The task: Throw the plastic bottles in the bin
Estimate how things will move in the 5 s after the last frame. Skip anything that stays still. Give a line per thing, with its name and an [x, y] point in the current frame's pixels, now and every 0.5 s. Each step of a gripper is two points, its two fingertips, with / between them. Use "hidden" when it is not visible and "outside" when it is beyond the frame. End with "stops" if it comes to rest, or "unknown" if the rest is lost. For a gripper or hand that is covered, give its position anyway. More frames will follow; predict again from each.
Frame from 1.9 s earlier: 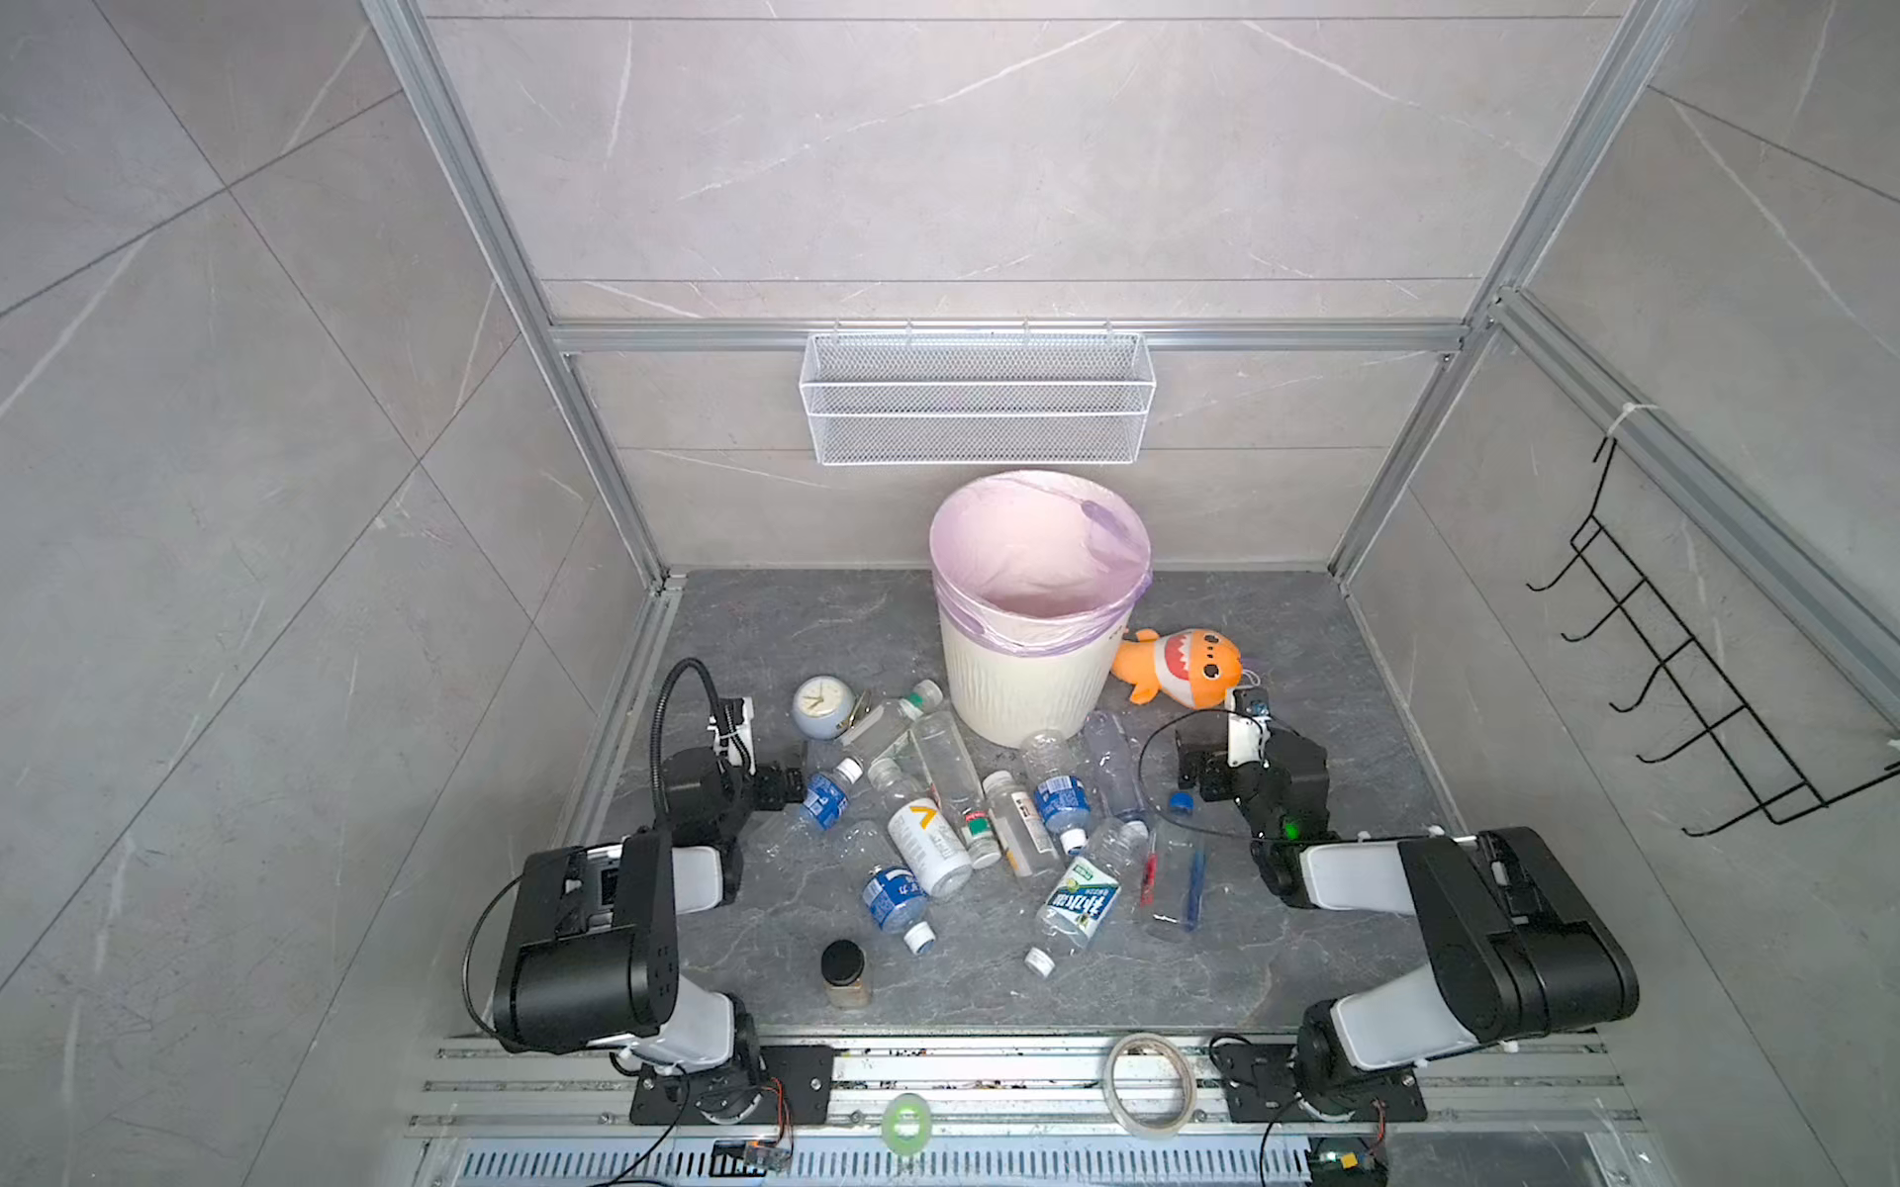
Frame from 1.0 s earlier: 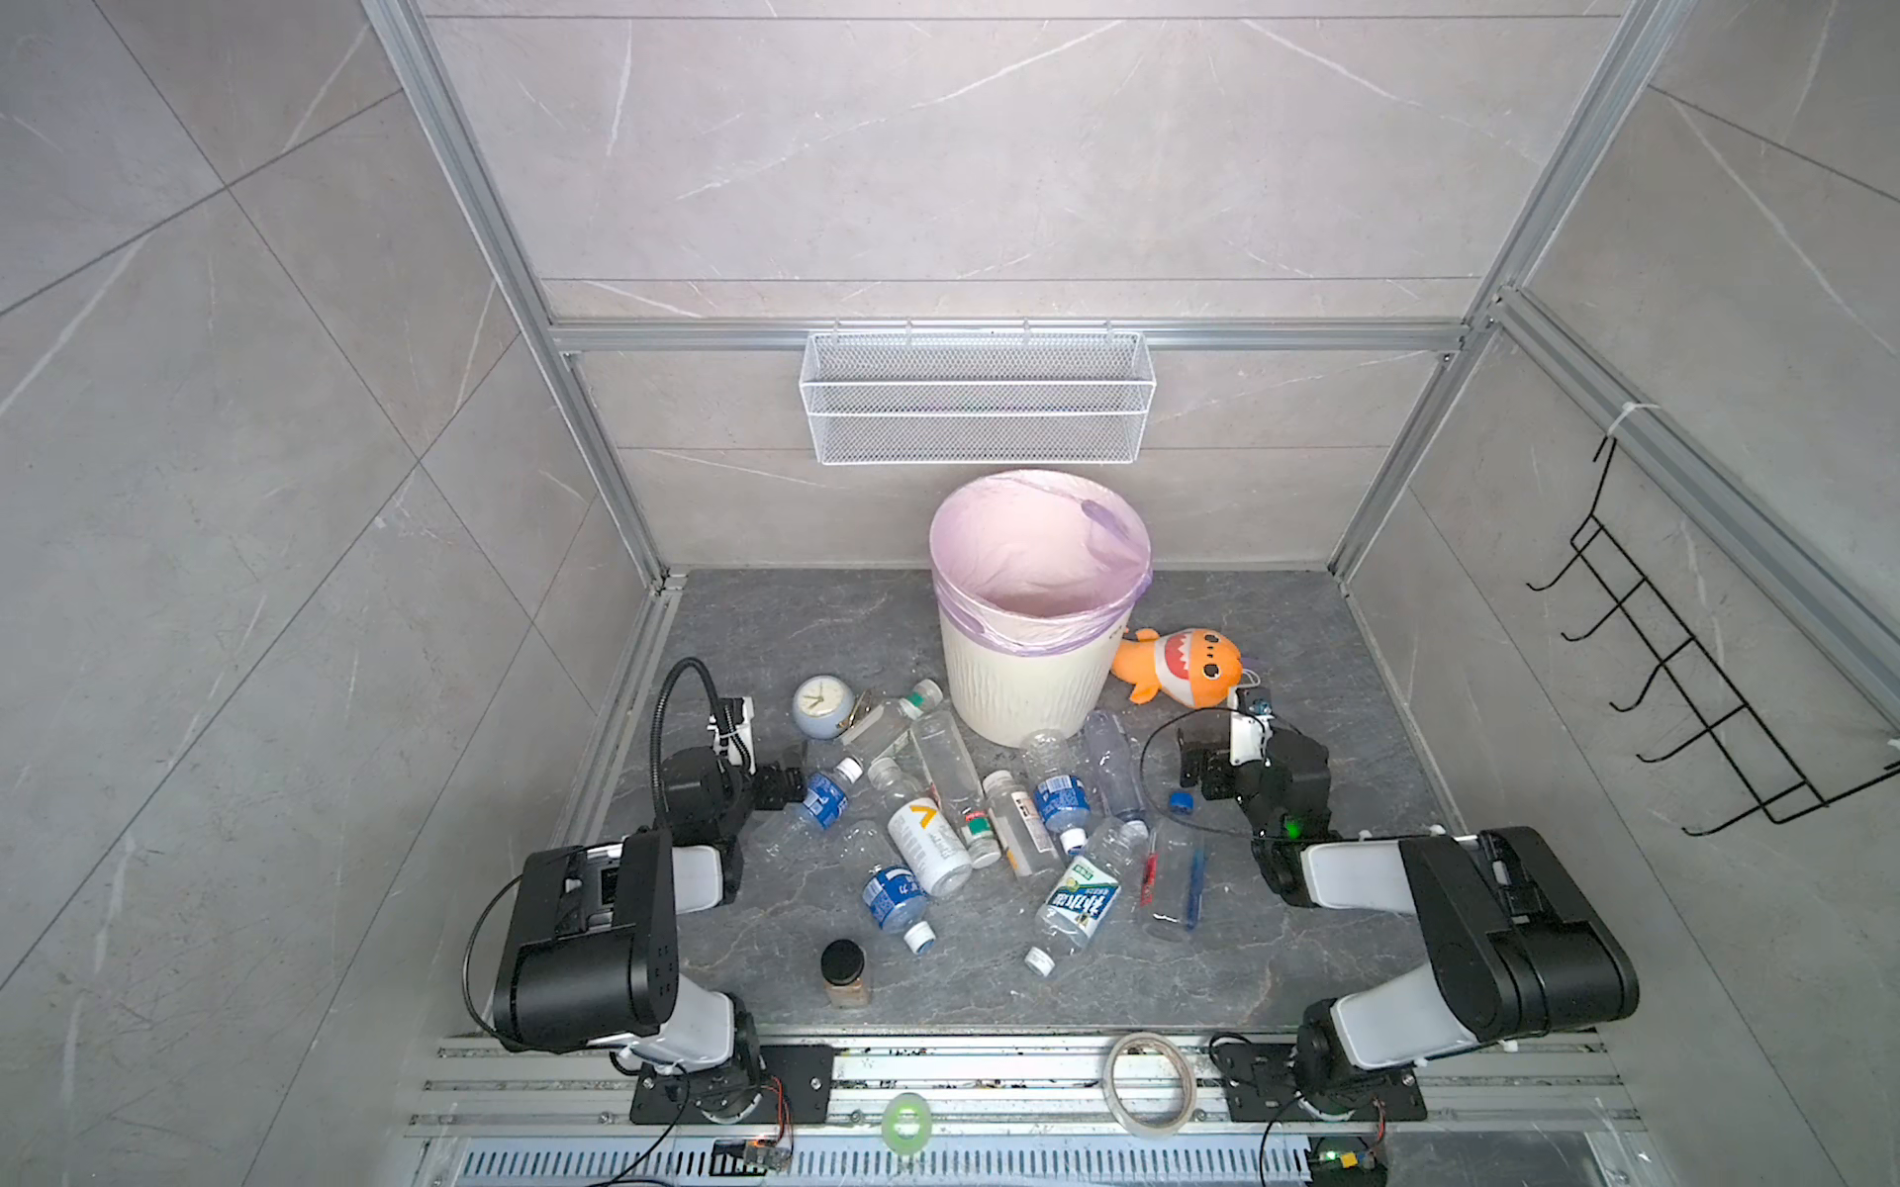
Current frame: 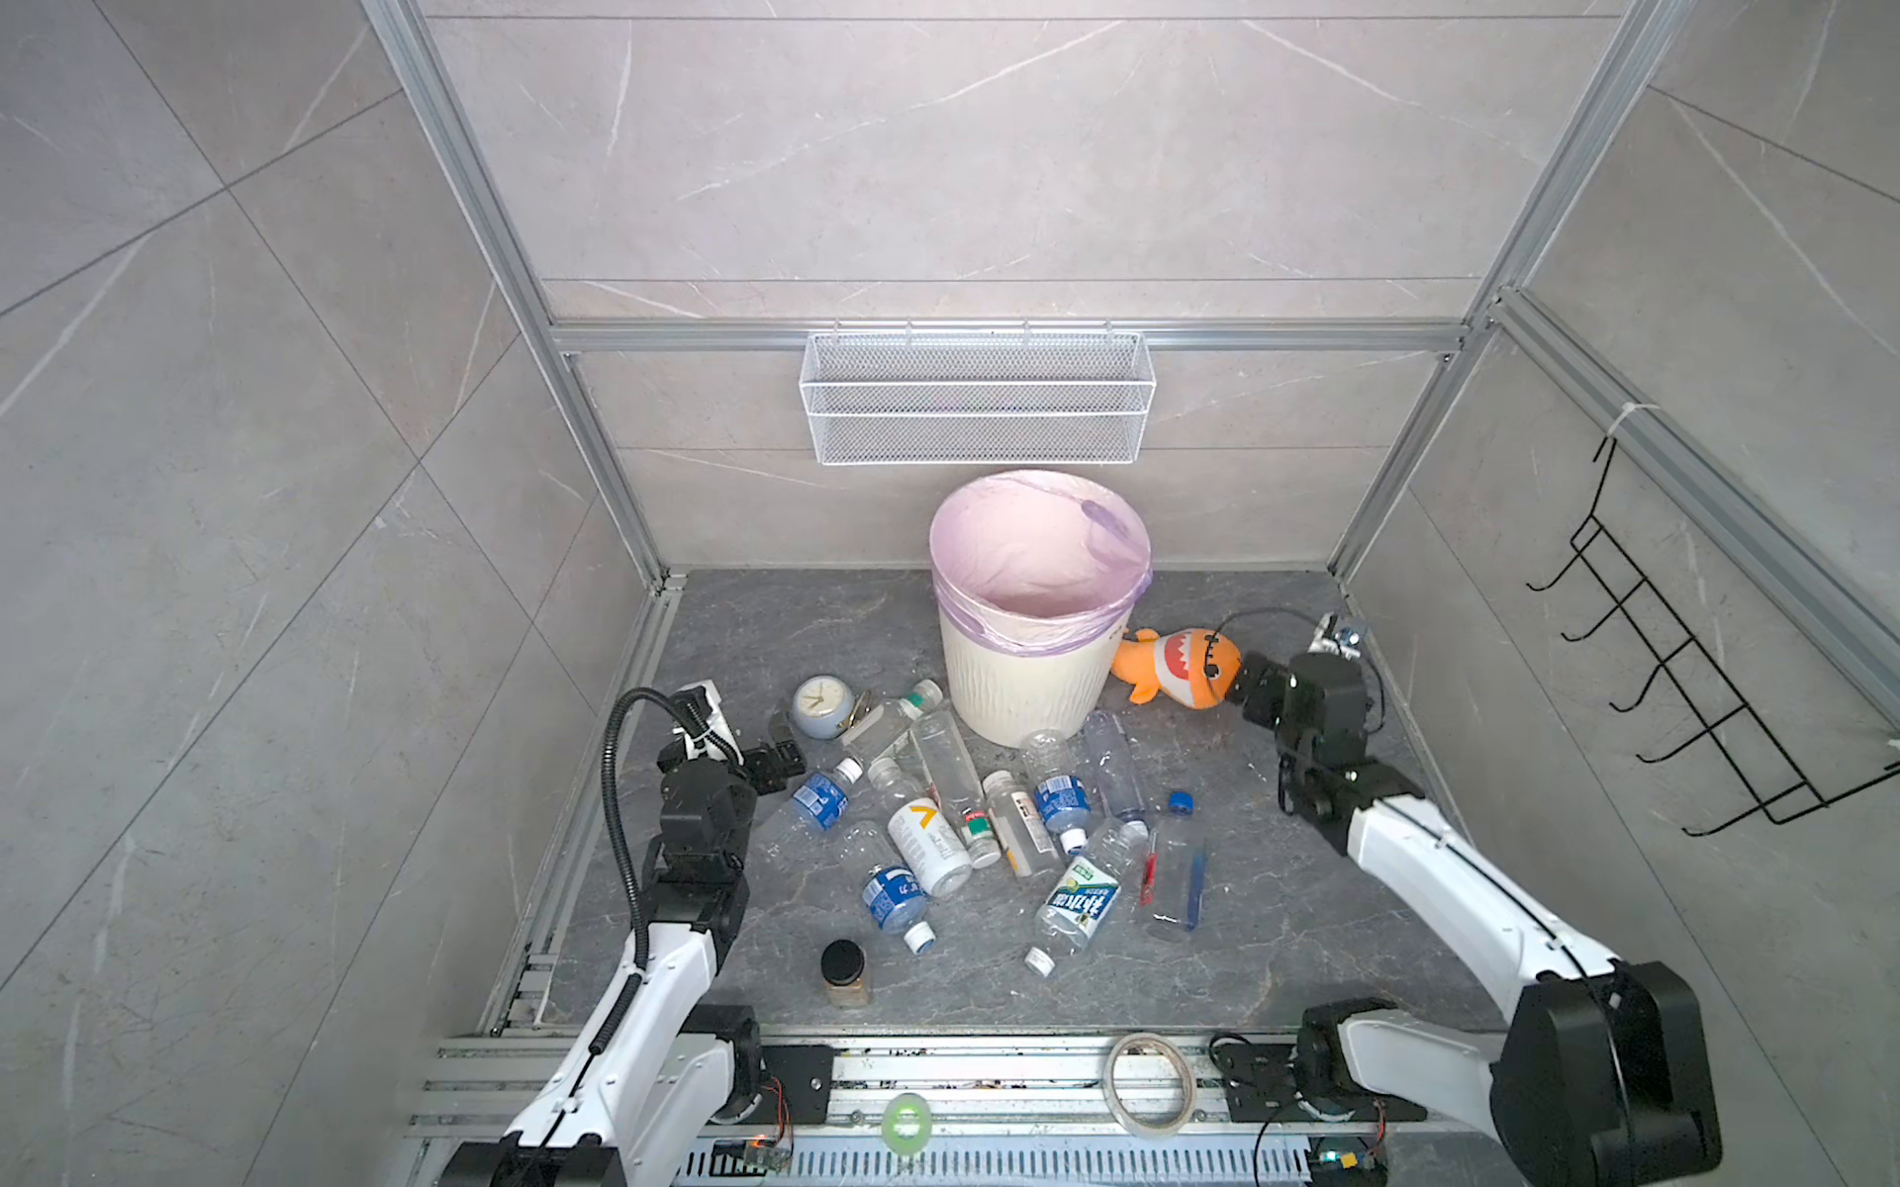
clear bottle with blue cap: [1173, 867] [1173, 867] [1173, 867] [1173, 867] [1173, 867] [1173, 867] [1173, 867] [1177, 864] [1171, 852] [1149, 832] [1138, 782]
left gripper: [799, 748]/[804, 775] [833, 790]/[837, 817] [857, 832]/[857, 861] stops
right gripper: [1241, 665]/[1232, 700] [1198, 734]/[1189, 776] [1164, 808]/[1160, 855] [1156, 832]/[1153, 882] [1150, 839]/[1147, 889] [1145, 844]/[1144, 894] [1143, 852]/[1147, 903] [1152, 857]/[1158, 905] [1148, 862]/[1182, 891] [1131, 864]/[1175, 875] [1114, 806]/[1167, 822]

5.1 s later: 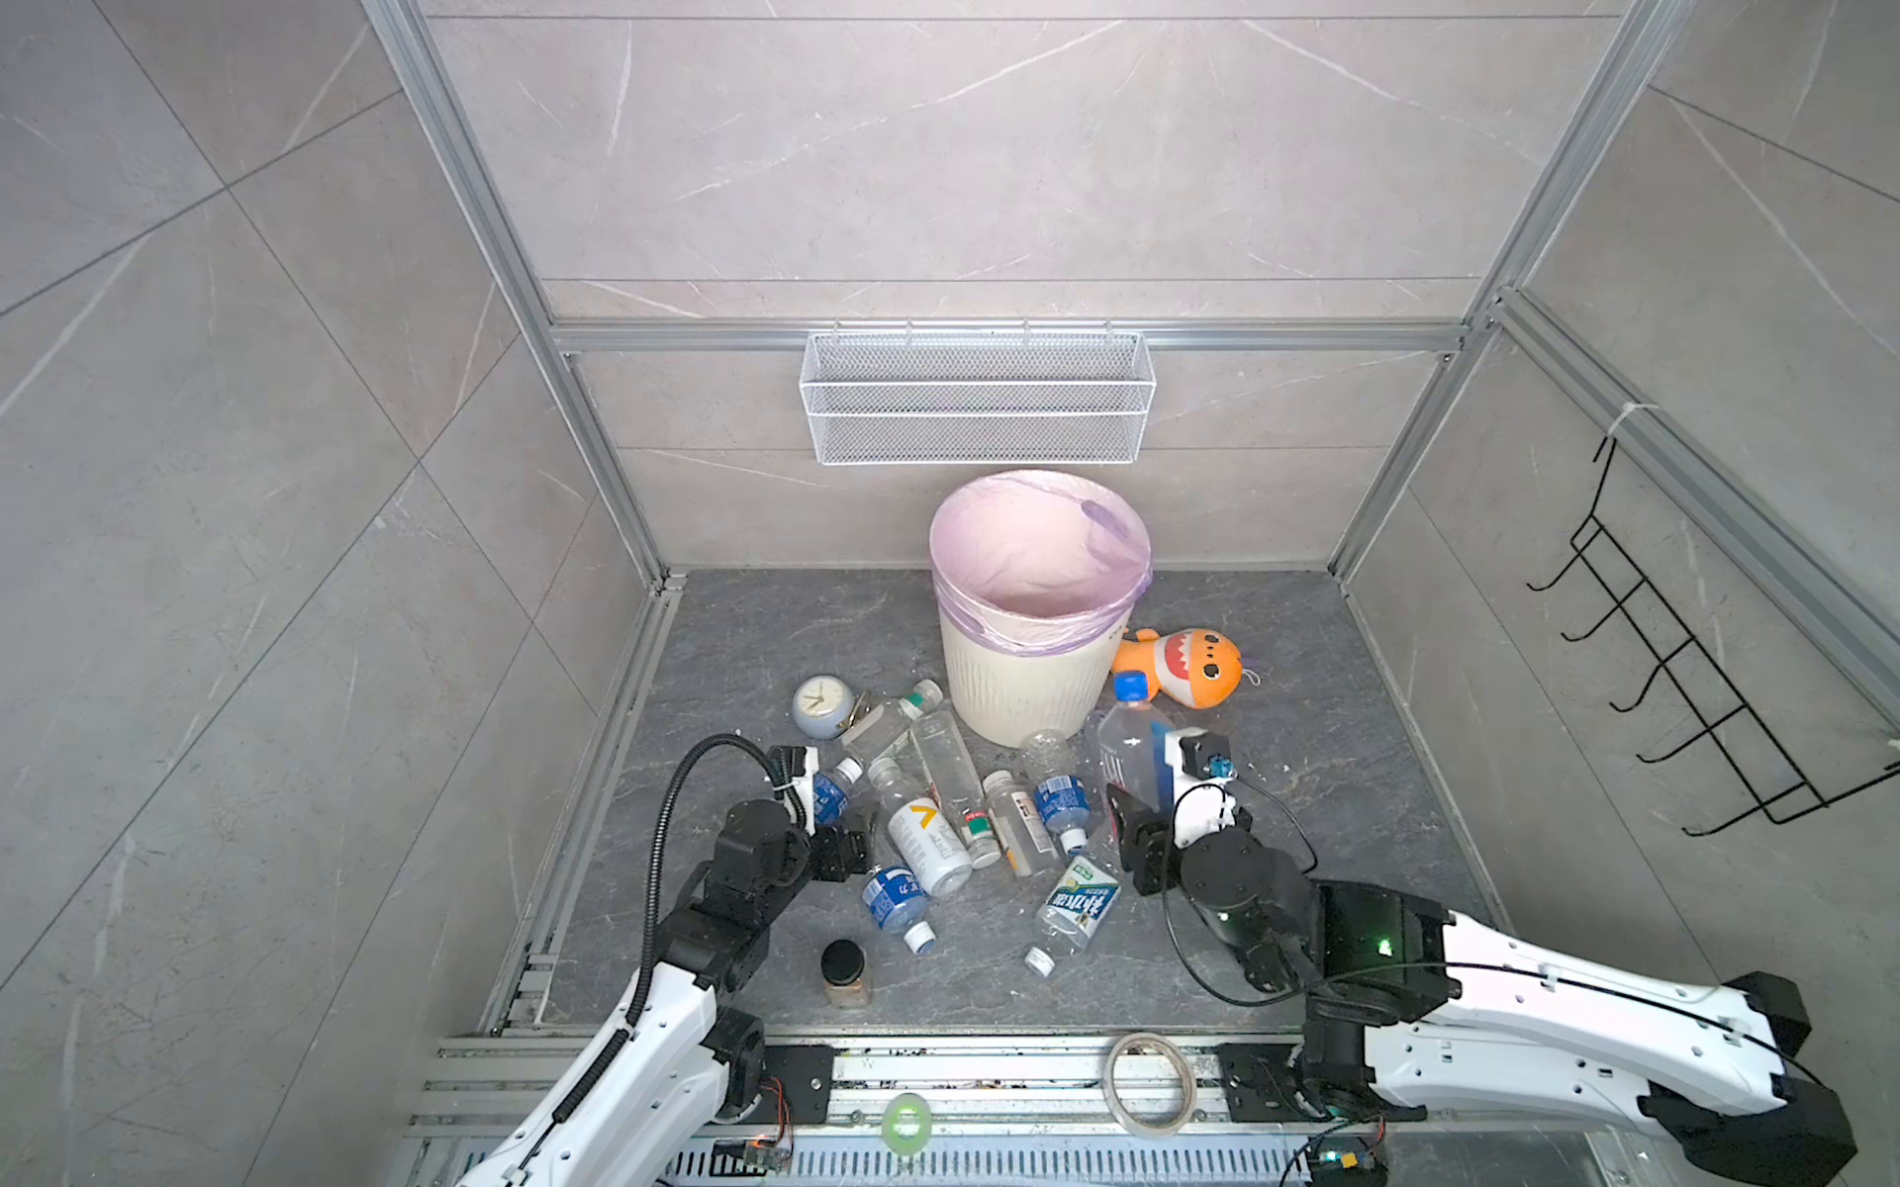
left gripper: [867, 840]/[867, 869] [867, 837]/[867, 867] [867, 834]/[867, 867] [857, 829]/[857, 862] [841, 792]/[843, 830] [830, 775]/[844, 812] [824, 769]/[849, 803] [814, 778]/[848, 805] [800, 796]/[844, 816] [785, 814]/[839, 823] [774, 817]/[830, 821]
right gripper: [1110, 789]/[1167, 807] [1036, 439]/[1024, 504] [1092, 510]/[1089, 585] [1120, 664]/[1122, 723] [1132, 737]/[1135, 796] [1129, 746]/[1132, 805] [1121, 740]/[1124, 800] [1116, 736]/[1119, 795] [1116, 736]/[1119, 795] [1118, 742]/[1121, 801] [1126, 766]/[1131, 826]

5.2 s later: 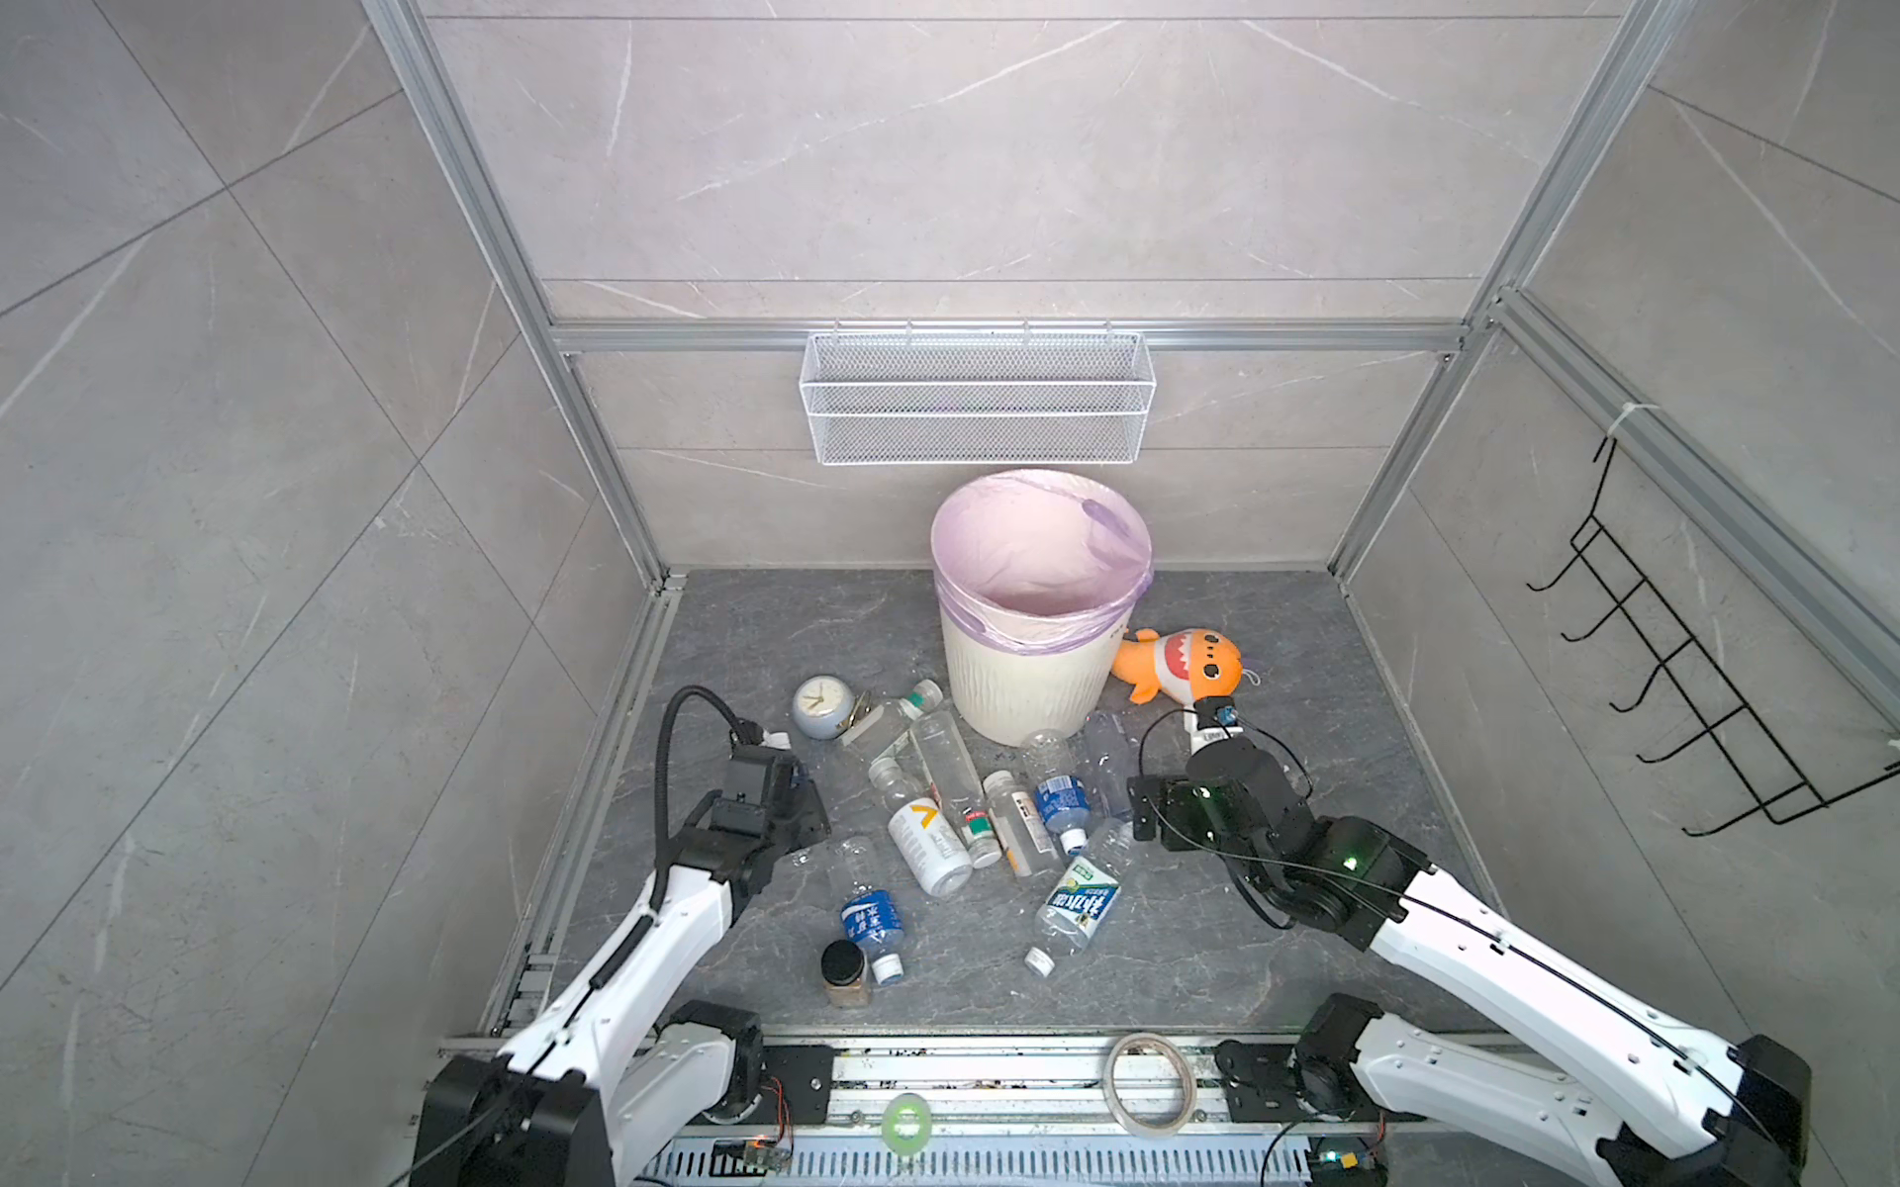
blue-label bottle with white cap: [796, 813] [810, 755] [825, 697] [934, 647] [1066, 599] hidden hidden hidden hidden hidden hidden
left gripper: [772, 813]/[825, 819] [785, 770]/[843, 772] [799, 727]/[860, 725] [879, 621]/[902, 649] [977, 499]/[950, 567] [911, 635]/[906, 677] [900, 700]/[896, 740] [888, 766]/[886, 803] [876, 831]/[876, 867] stops
right gripper: [1131, 780]/[1137, 840] [1131, 789]/[1140, 851] [1131, 797]/[1142, 861] [1132, 798]/[1144, 864] [1134, 798]/[1146, 864] [1119, 798]/[1125, 858] [1100, 815]/[1105, 871] [1082, 832]/[1086, 885] [1063, 849]/[1066, 899] [1063, 849]/[1075, 899] [1051, 853]/[1085, 902]

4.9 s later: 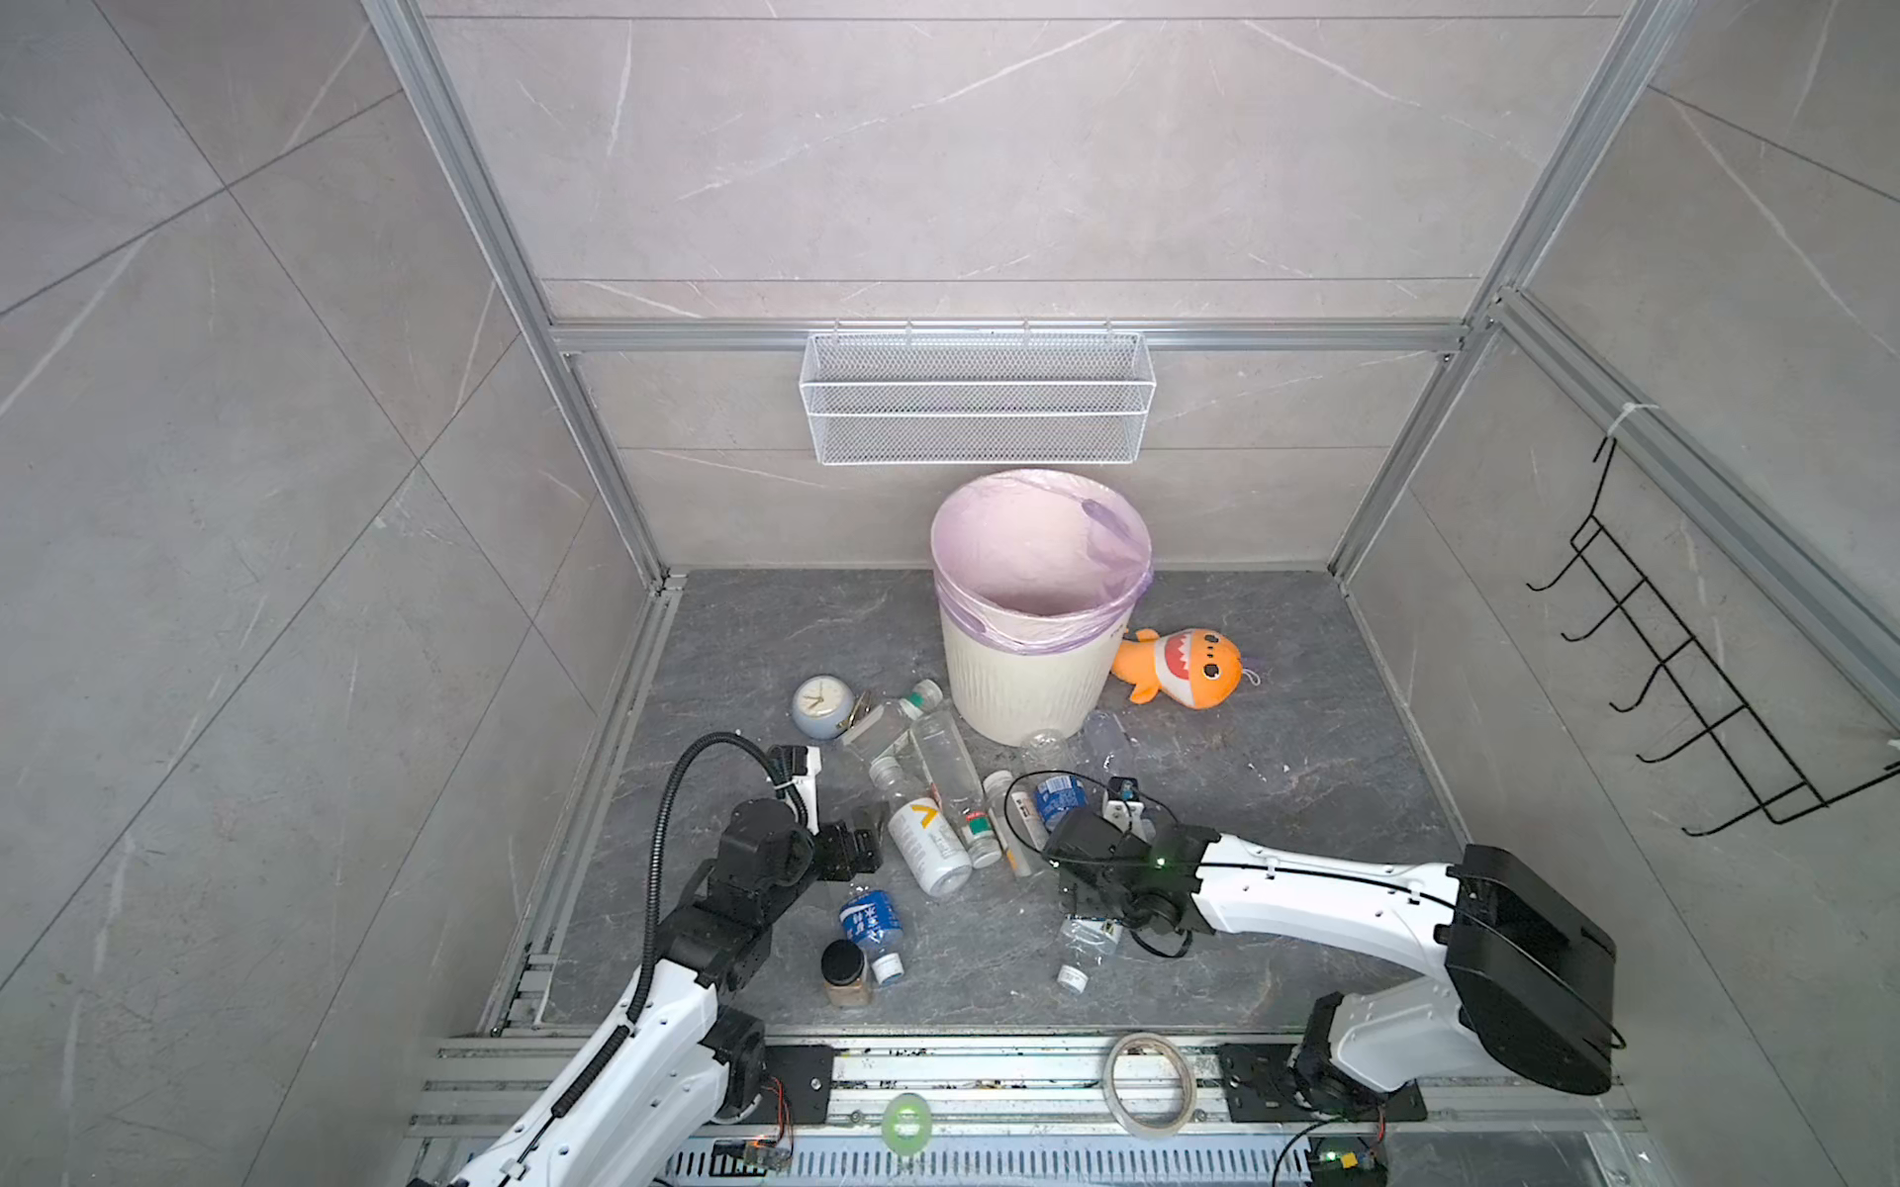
bottle with green and white label: [1096, 911] [1107, 917] [1125, 905] [1134, 798] [1042, 552] hidden hidden hidden hidden hidden hidden
right gripper: [1051, 852]/[1081, 902] [1054, 861]/[1101, 902] [1101, 869]/[1146, 902] [1107, 786]/[1161, 810] [1030, 412]/[1021, 481] [1066, 534]/[1066, 599] [1101, 647]/[1104, 706] [1111, 706]/[1115, 766] [1120, 766]/[1125, 825] [1125, 809]/[1131, 868] [1125, 814]/[1131, 874]

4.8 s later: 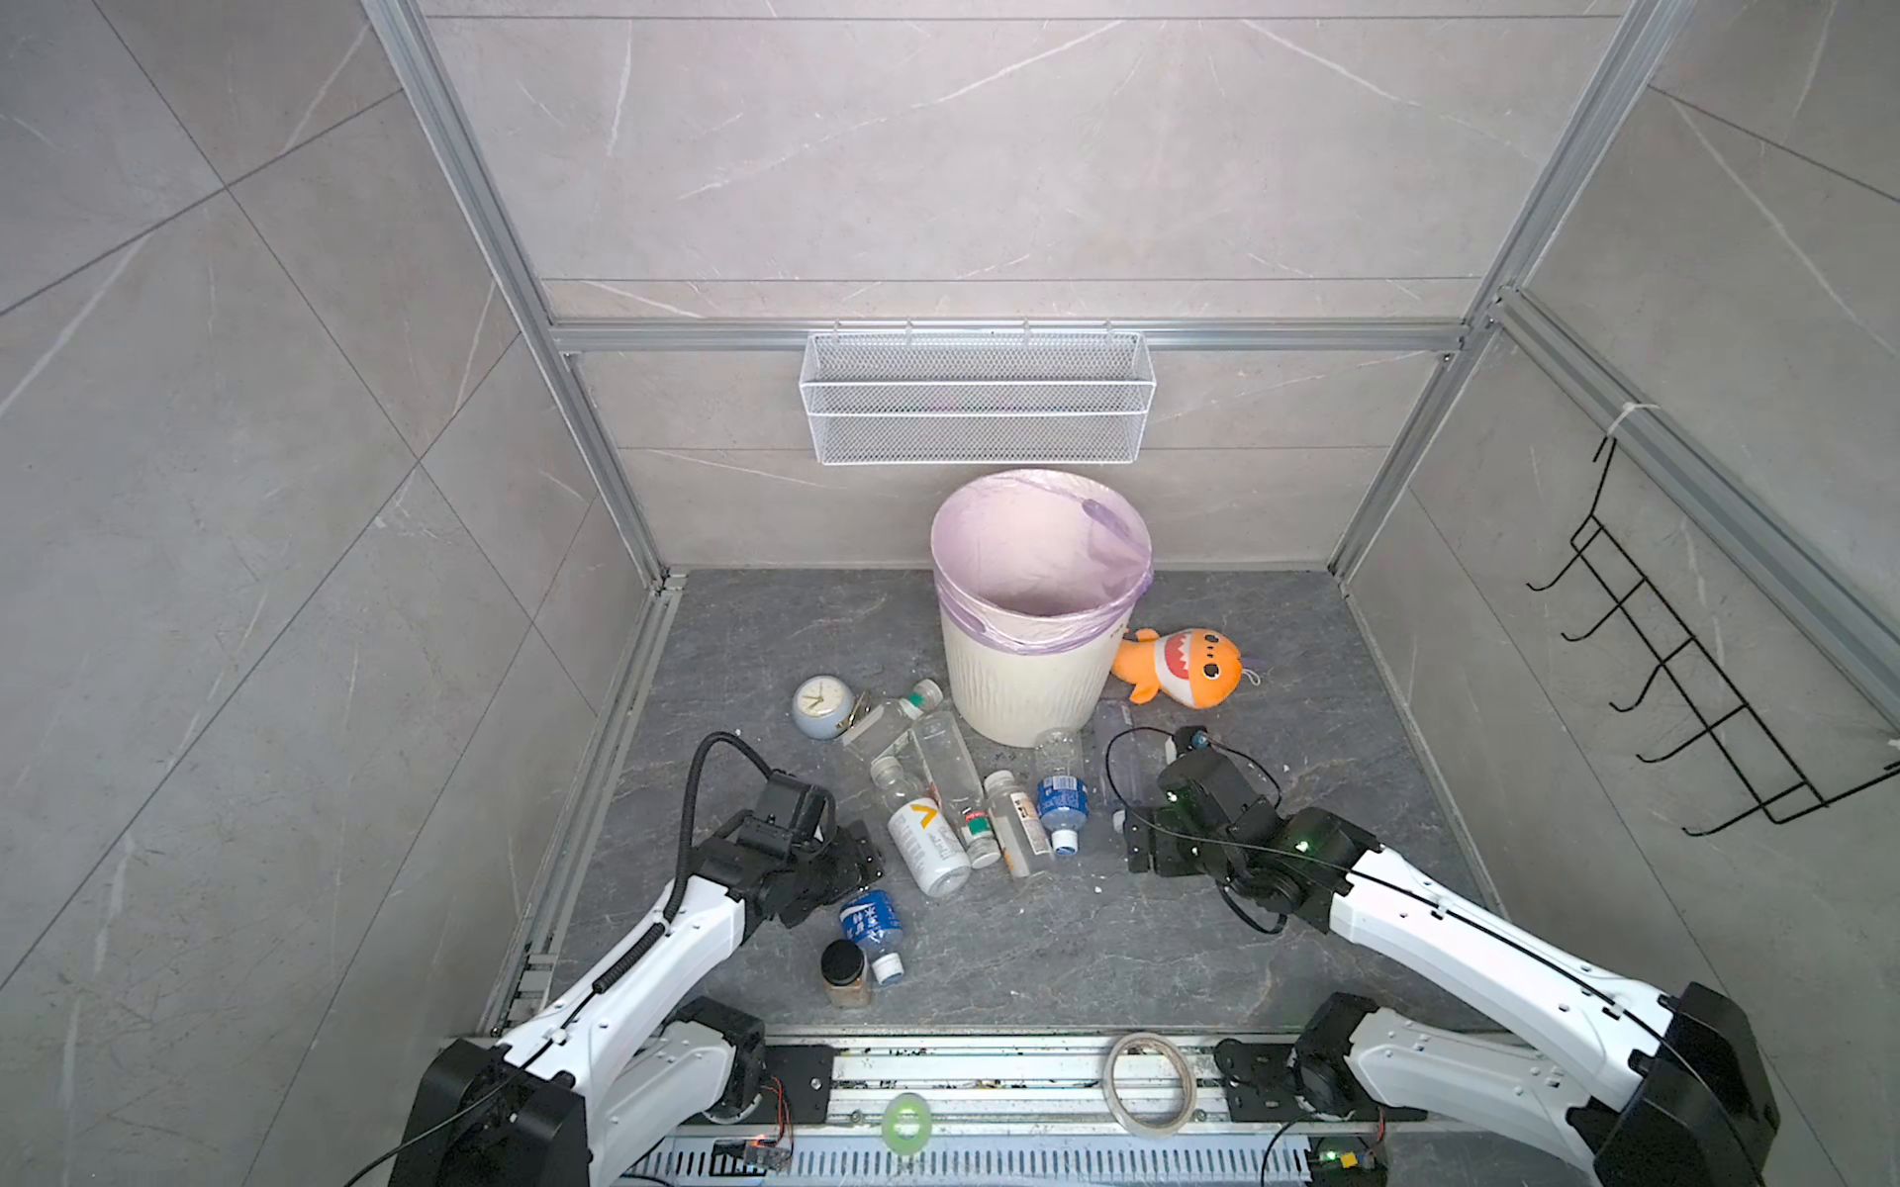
blue-label bottle with white cap: [867, 908] [867, 908] [867, 908] [864, 878] [852, 840] [934, 731] [1017, 621] [1033, 599] stops
left gripper: [864, 831]/[882, 872] [867, 834]/[885, 872] [858, 843]/[882, 872] [837, 834]/[876, 852] [828, 804]/[873, 816] [916, 642]/[930, 674] [1004, 480]/[986, 533] [982, 490]/[954, 562] [947, 601]/[924, 665] [912, 712]/[894, 768] [903, 773]/[888, 830]
right gripper: [1125, 813]/[1131, 872] [1125, 816]/[1131, 875] [1128, 819]/[1134, 878] [1128, 819]/[1134, 878] [1137, 828]/[1143, 884] [1134, 814]/[1144, 872] [1132, 801]/[1146, 860] [1126, 800]/[1140, 859] [1117, 795]/[1126, 852] [1107, 789]/[1113, 846] [1107, 762]/[1111, 815]

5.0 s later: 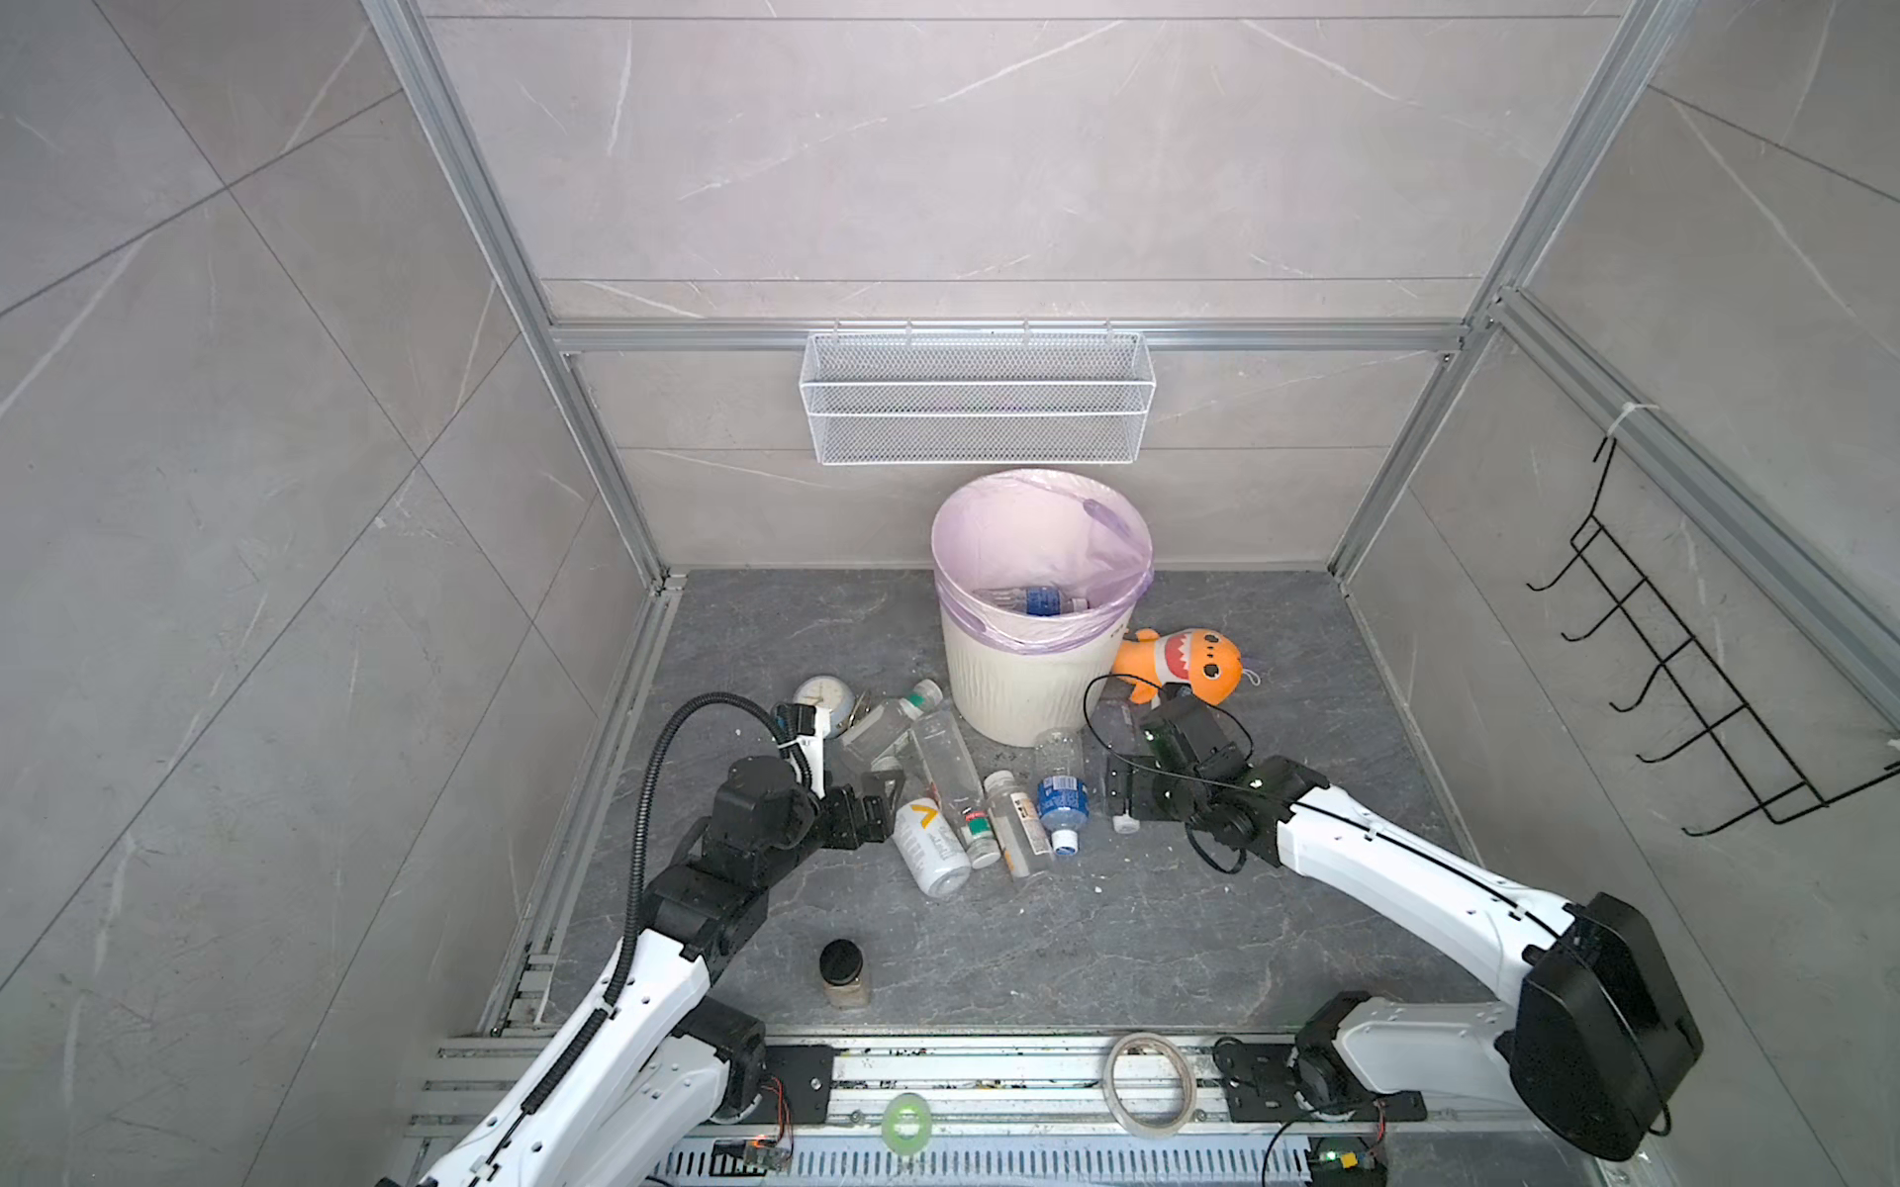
unlabelled clear bottle with white cap: [1116, 766] [1116, 766] [1116, 766] [1116, 766] [1116, 766] [1119, 766] [1130, 781] [1146, 804] [1159, 829] [1170, 748] [1045, 499]
left gripper: [902, 777]/[888, 834] [902, 804]/[888, 858] [908, 825]/[888, 881] stops
right gripper: [1107, 760]/[1110, 813] [1101, 742]/[1104, 792] [1098, 733]/[1101, 783] [1096, 730]/[1098, 777] [1089, 727]/[1096, 769] [1096, 734]/[1109, 771] [1109, 751]/[1129, 786] [1125, 775]/[1152, 807] [1132, 804]/[1171, 830] [1146, 728]/[1187, 757] [1060, 356]/[1054, 427]

